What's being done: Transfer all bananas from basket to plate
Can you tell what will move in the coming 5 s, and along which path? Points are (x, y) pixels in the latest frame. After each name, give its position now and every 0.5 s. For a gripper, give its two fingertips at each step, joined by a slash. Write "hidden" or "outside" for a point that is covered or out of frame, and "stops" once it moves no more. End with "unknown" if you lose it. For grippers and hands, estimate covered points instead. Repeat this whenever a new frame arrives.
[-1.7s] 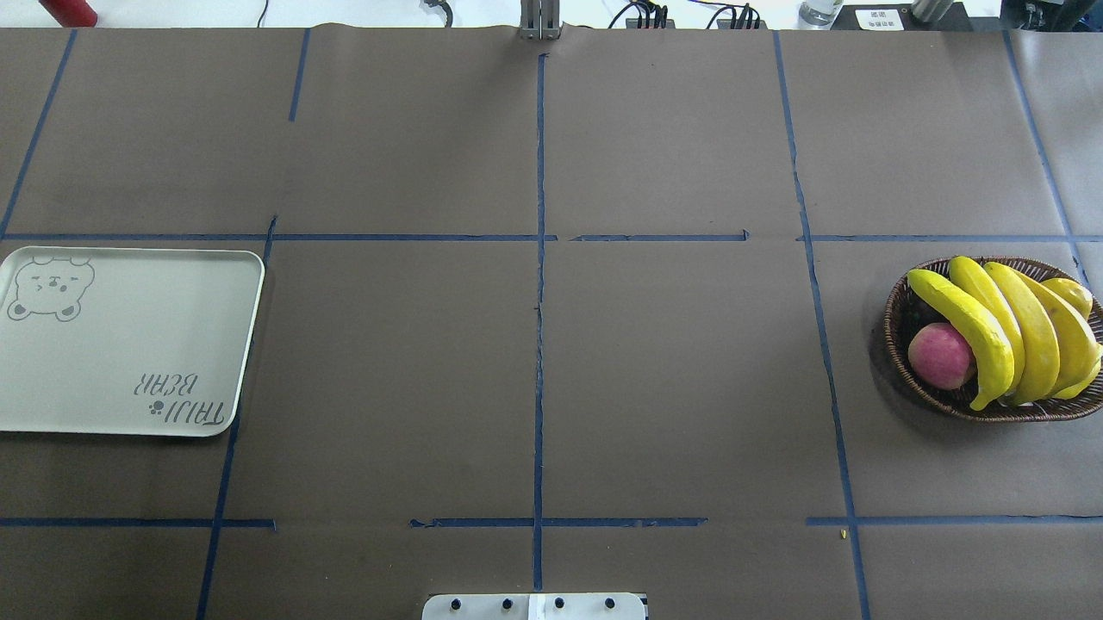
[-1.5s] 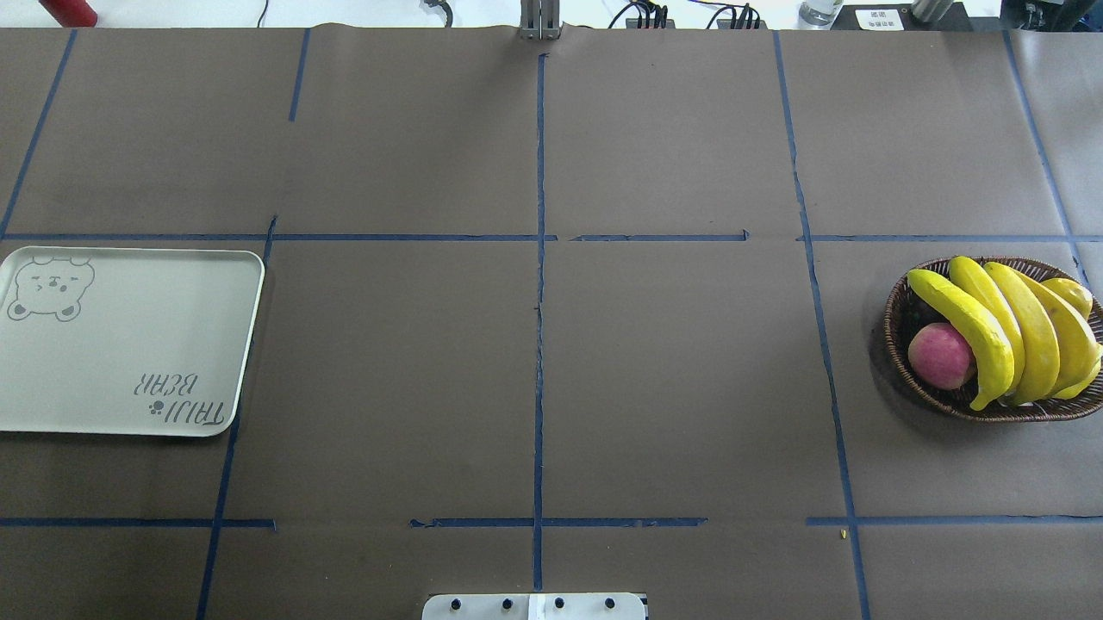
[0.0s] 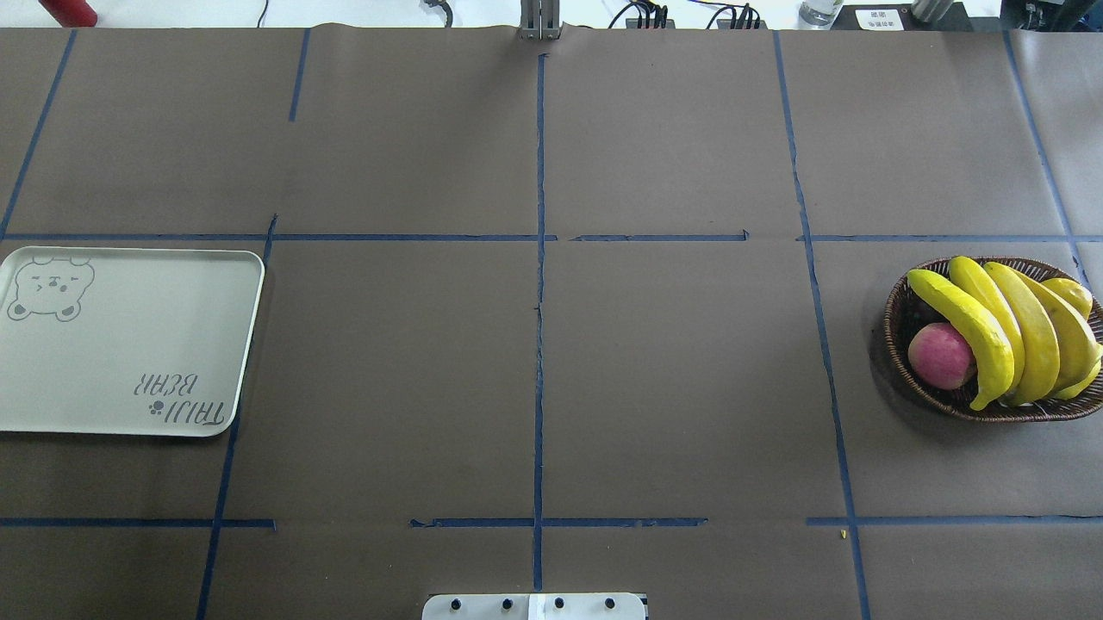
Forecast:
bright yellow banana: (974, 329) (974, 329) (974, 329) (974, 329) (974, 329) (973, 327) (970, 319) (952, 297) (935, 275) (808, 248) (662, 261)
robot's left gripper: outside outside outside outside outside outside outside outside outside outside (17, 187)/(66, 161)
robot's right gripper: outside (1065, 265)/outside (985, 297)/(1046, 297) (971, 331)/(1032, 329) (963, 349)/(1020, 344) (965, 354)/(1015, 349) (973, 354)/(1005, 351) (986, 350)/(1010, 348) (974, 320)/(996, 317) (808, 283)/(830, 285) (646, 295)/(670, 302)

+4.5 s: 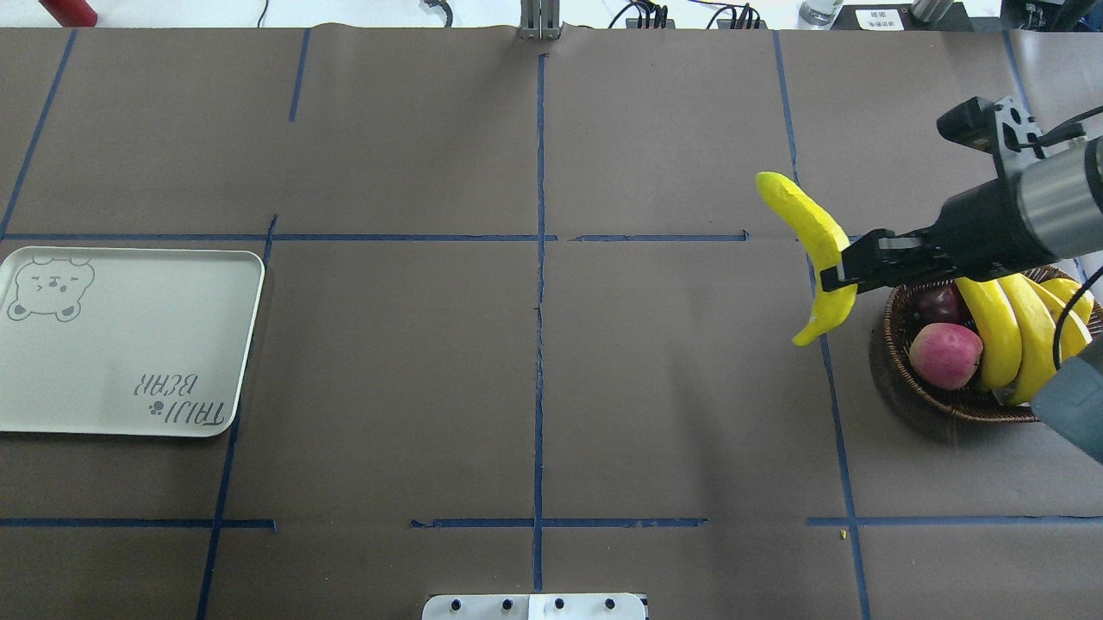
bright yellow banana: (819, 248) (673, 257) (558, 295) (520, 305) (506, 308) (507, 314) (494, 304) (403, 284) (193, 278) (41, 286) (8, 314)
robot's left gripper: outside (4, 189)/(54, 165) (185, 163)/(229, 109) (378, 222)/(425, 157) (473, 269)/(523, 207) (499, 280)/(533, 241) (504, 277)/(524, 255) (423, 240)/(443, 222) (195, 226)/(218, 220) (37, 255)/(62, 251) (7, 285)/(33, 280)
robot's right gripper: (821, 284)/(843, 286) (657, 291)/(682, 298) (538, 346)/(565, 353) (505, 349)/(532, 357) (492, 356)/(520, 363) (490, 357)/(518, 364) (475, 351)/(542, 368) (483, 343)/(557, 363) (536, 322)/(605, 344) (569, 312)/(639, 333) (571, 309)/(641, 330)

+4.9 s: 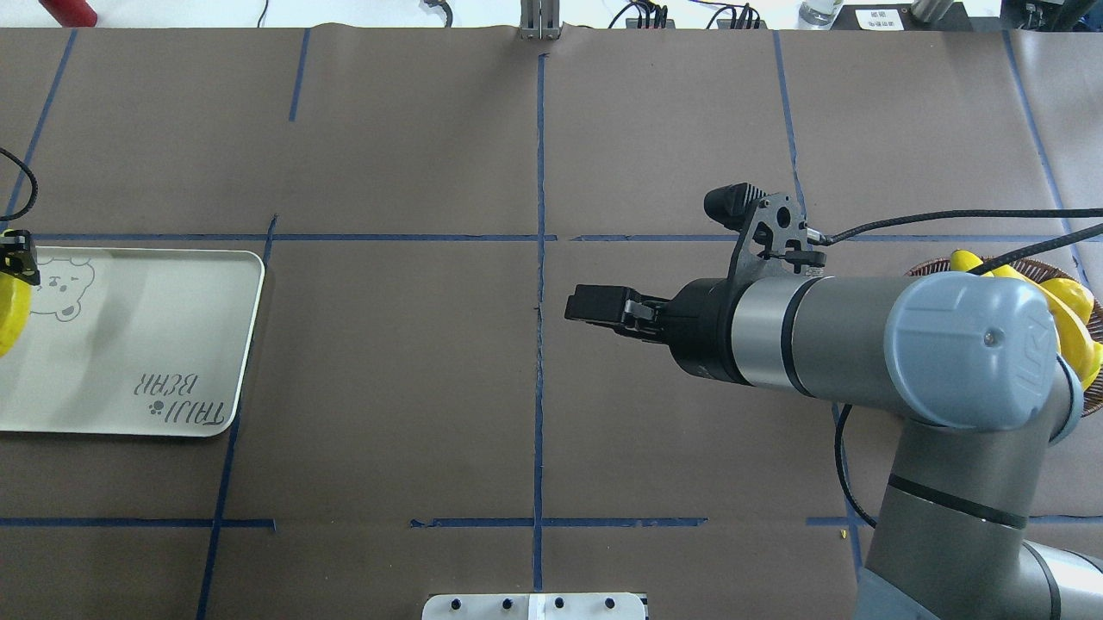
robot's left gripper: (7, 283)/(33, 279) (12, 288)/(36, 282) (11, 289)/(47, 281) (1, 278)/(67, 263) (10, 258)/(78, 241) (9, 251)/(81, 233) (16, 247)/(88, 230) stops
robot's right gripper: (571, 309)/(641, 330) (571, 309)/(641, 330) (574, 309)/(644, 329) (597, 294)/(668, 316) (747, 274)/(820, 285) (912, 299)/(987, 298) (1006, 326)/(1079, 319) (1024, 342)/(1093, 338) (1026, 350)/(1091, 347) (1024, 361)/(1083, 357) (1024, 361)/(1071, 358)

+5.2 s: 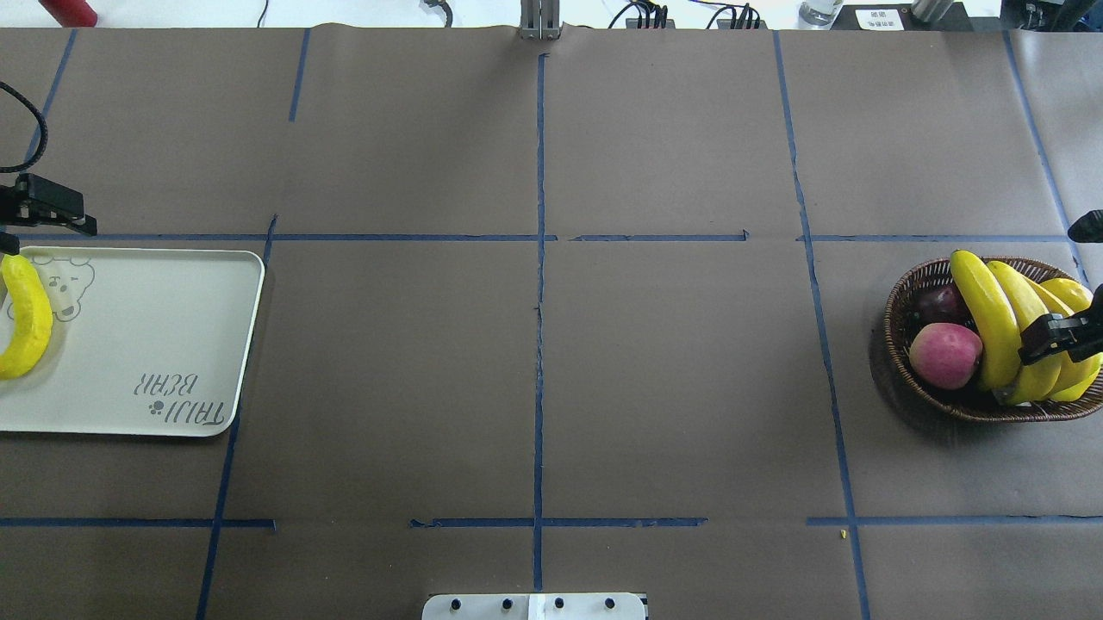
curved yellow banana: (1032, 331) (1040, 313) (1047, 295) (974, 282) (815, 275) (657, 267) (605, 294) (555, 321) (515, 343) stops
robot's left gripper: (18, 246)/(90, 229) (18, 246)/(90, 229) (19, 247)/(91, 230) (23, 248)/(95, 231) (119, 243)/(186, 219) (277, 259)/(331, 216) (396, 280)/(446, 222) (460, 284)/(514, 227) (494, 300)/(551, 244) (516, 298)/(548, 270) (517, 290)/(538, 272)
robot's right gripper: (1021, 359)/(1067, 356) (1023, 356)/(1055, 354) (1034, 336)/(1059, 335) (1042, 279)/(1068, 276) (893, 262)/(917, 261) (649, 296)/(674, 302) (532, 355)/(558, 360) (511, 381)/(537, 385) (501, 383)/(527, 386) (500, 381)/(526, 385) (483, 371)/(543, 383)

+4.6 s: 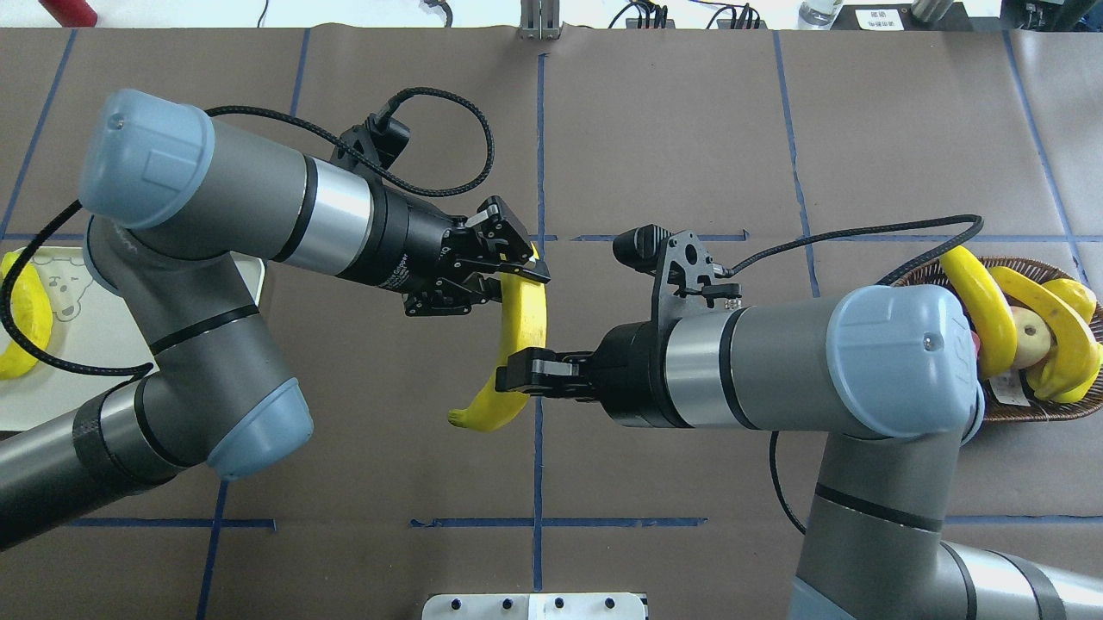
curved yellow banana: (515, 341) (520, 343) (438, 306) (341, 278) (234, 296) (127, 313) (66, 324) stops
robot's left gripper: (519, 296)/(544, 275) (514, 288)/(536, 270) (447, 249)/(467, 232) (242, 224)/(263, 216) (85, 276)/(109, 271) (65, 290)/(89, 285) (72, 284)/(97, 278) (39, 280)/(105, 268) (44, 262)/(111, 251) (69, 255)/(142, 243) (84, 261)/(157, 247)
robot's right gripper: (499, 380)/(526, 384) (481, 369)/(547, 384) (484, 359)/(556, 376) (505, 333)/(575, 352) (527, 314)/(595, 336) (542, 310)/(609, 332) (553, 301)/(620, 324) (618, 270)/(680, 298) (780, 272)/(843, 284) (940, 306)/(1006, 299) (1045, 322)/(1098, 320)

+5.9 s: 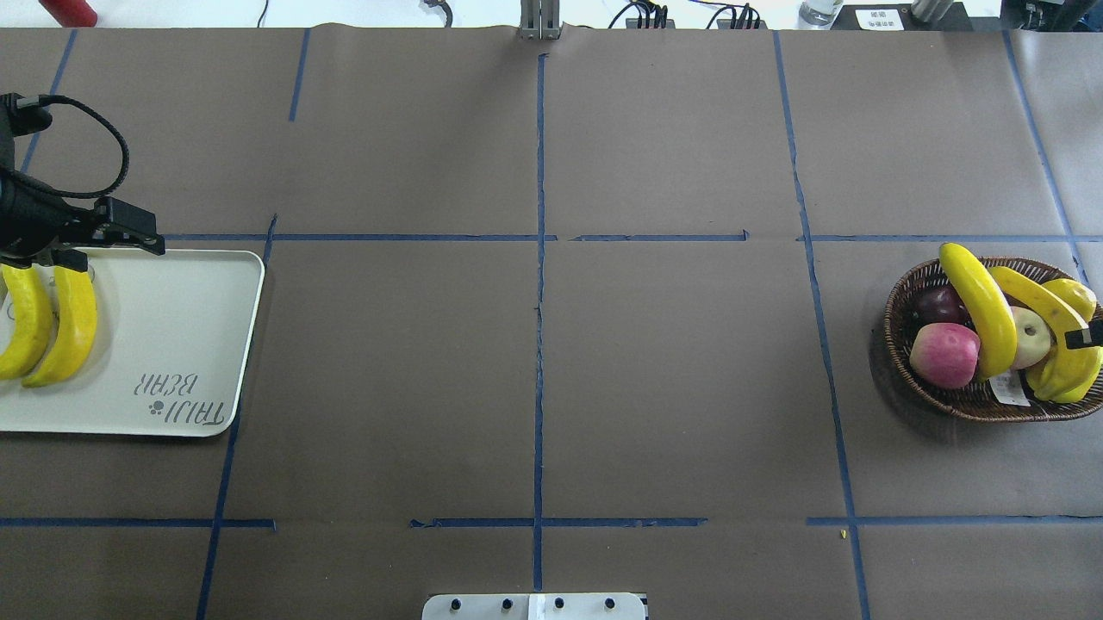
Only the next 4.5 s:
darker yellow banana: (1067, 329) (1067, 329) (1059, 324) (1075, 291) (1019, 236) (834, 201) (652, 243) (539, 292) (519, 310) (514, 317)
robot's left gripper: (87, 262)/(159, 248) (86, 263)/(159, 248) (87, 263)/(159, 248) (87, 263)/(159, 248) (103, 257)/(174, 241) (184, 238)/(249, 206) (300, 252)/(358, 205) (382, 263)/(441, 211) (436, 277)/(496, 227) (471, 298)/(531, 250)
robot's right gripper: (1065, 341)/outside (1052, 346)/outside (1052, 350)/(1080, 350) (1087, 322)/outside (1050, 267)/(1068, 268) (824, 222)/(844, 231) (637, 276)/(664, 282) (522, 339)/(555, 341) (508, 354)/(541, 356) (504, 359)/(537, 360)

